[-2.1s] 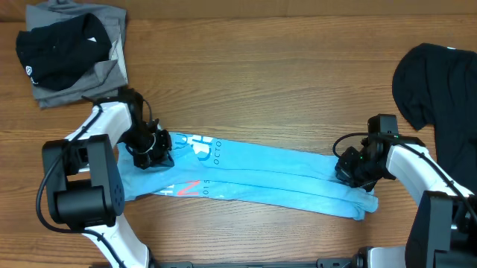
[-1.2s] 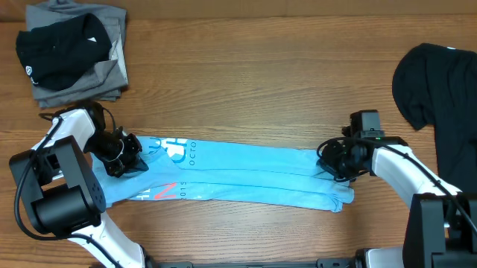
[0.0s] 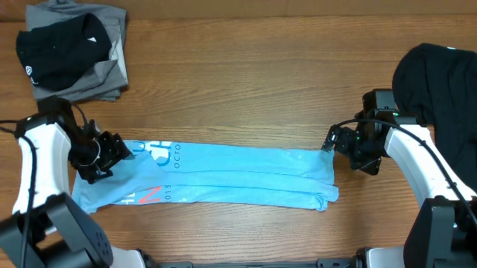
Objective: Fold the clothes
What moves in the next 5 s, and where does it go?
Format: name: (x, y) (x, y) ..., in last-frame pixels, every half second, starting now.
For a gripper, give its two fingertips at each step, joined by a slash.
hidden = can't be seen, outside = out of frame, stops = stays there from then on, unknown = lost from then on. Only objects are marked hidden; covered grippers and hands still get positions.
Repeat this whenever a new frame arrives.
light blue printed T-shirt: (202, 173) (202, 173) (203, 174) (210, 174) (216, 174) (223, 174) (217, 171) (201, 172) stops
robot's left gripper: (114, 174)/(134, 157) (114, 168)/(141, 146) (115, 170)/(142, 147) stops
robot's right gripper: (323, 149)/(354, 164) (319, 157)/(349, 172) (315, 164)/(344, 180) (305, 171)/(322, 179) (316, 177)/(317, 177) (342, 169)/(342, 169) (320, 156)/(320, 156) (279, 160)/(279, 160) (262, 157)/(269, 160) (242, 164)/(259, 168) (269, 150)/(277, 152)

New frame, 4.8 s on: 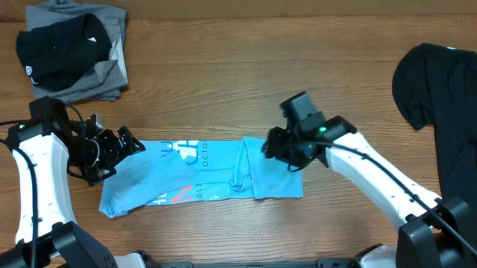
light blue printed T-shirt: (198, 172) (198, 172) (198, 172) (198, 172) (198, 172) (197, 172) (197, 172) (196, 172) (196, 172) (193, 172) (187, 173)
robot's right gripper: (263, 151)/(278, 156) (258, 148)/(264, 150) (252, 159)/(255, 160) (234, 162)/(259, 167) (234, 169)/(260, 171) (242, 172)/(262, 172) (236, 167)/(260, 168) (233, 172)/(252, 172) (257, 166)/(257, 166) (242, 159)/(242, 159) (215, 165)/(215, 165)

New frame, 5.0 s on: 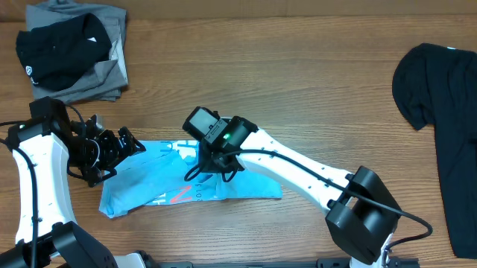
light blue printed T-shirt: (187, 173) (187, 173) (187, 173) (187, 173) (187, 173) (187, 173) (187, 173) (191, 172) (197, 170) (203, 168) (222, 169)
robot's left gripper: (118, 173)/(145, 149) (118, 173)/(145, 149) (98, 163)/(128, 140) (80, 168)/(111, 145) (92, 182)/(121, 159) (98, 182)/(126, 161) (105, 175)/(126, 162) (121, 171)/(122, 170) (129, 171)/(129, 171) (152, 139)/(152, 139) (206, 143)/(207, 143)
robot's right gripper: (215, 165)/(215, 165) (199, 171)/(226, 169) (254, 146)/(290, 152) (268, 137)/(304, 142) (267, 135)/(302, 140) (267, 137)/(303, 141) (266, 135)/(302, 139) (265, 134)/(301, 139) (261, 134)/(296, 139) (248, 151)/(282, 154) (249, 157)/(282, 161)

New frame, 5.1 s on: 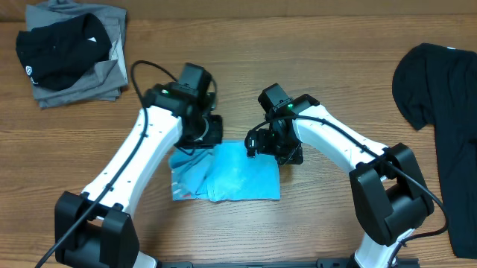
light blue printed T-shirt: (226, 170) (232, 170) (233, 169) (234, 169) (235, 169) stops
robot's left gripper: (215, 143)/(215, 143) (234, 144)/(234, 144) (246, 147)/(246, 147) (257, 150)/(257, 150) (264, 155)/(279, 156) (235, 137)/(258, 137) (132, 132)/(172, 118) (129, 146)/(167, 131) stops
robot's right gripper: (249, 157)/(282, 161) (249, 157)/(282, 161) (258, 149)/(290, 156) (265, 146)/(297, 154) (299, 137)/(327, 152) (305, 129)/(333, 147) (255, 149)/(286, 153) (224, 168)/(252, 164) (229, 177)/(236, 175) (258, 183)/(258, 183) (278, 192)/(278, 192)

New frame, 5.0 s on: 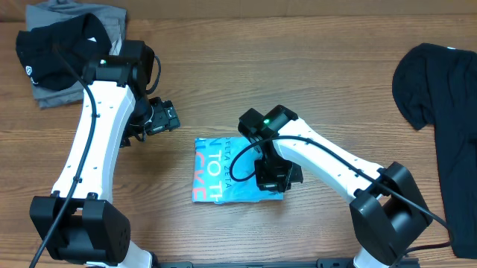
light blue printed T-shirt: (238, 170) (241, 173) (241, 173) (241, 173) (241, 173) (241, 173) (241, 173) (241, 173) (246, 174) (256, 175) (256, 175)
robot's right gripper: (278, 192)/(278, 192) (289, 208)/(305, 205) (257, 172)/(285, 168) (263, 158)/(279, 156) (262, 159)/(278, 159) (261, 159)/(275, 159) (263, 165)/(276, 165) (272, 165)/(272, 165) (284, 166)/(284, 166) (287, 167)/(309, 168) (308, 165)/(329, 168)

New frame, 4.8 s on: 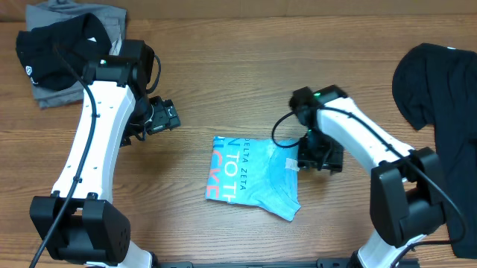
light blue printed T-shirt: (256, 175) (256, 175) (256, 175) (256, 175) (256, 175) (236, 150) (217, 124) (194, 99) (155, 72) (122, 49) (108, 42)
robot's left gripper: (132, 143)/(170, 129) (170, 142)/(203, 133) (210, 165)/(236, 162) (202, 172)/(231, 167) (212, 175)/(240, 167) (231, 168)/(232, 168) (215, 136)/(216, 135) (169, 93)/(170, 93) (131, 69)/(132, 69) (95, 35)/(97, 35) (81, 20)/(83, 20)
robot's right gripper: (310, 172)/(331, 173) (278, 153)/(311, 158) (311, 132)/(338, 149) (314, 134)/(341, 149) (313, 133)/(340, 149) (313, 134)/(340, 149) (313, 135)/(340, 151) (313, 136)/(341, 152) stops

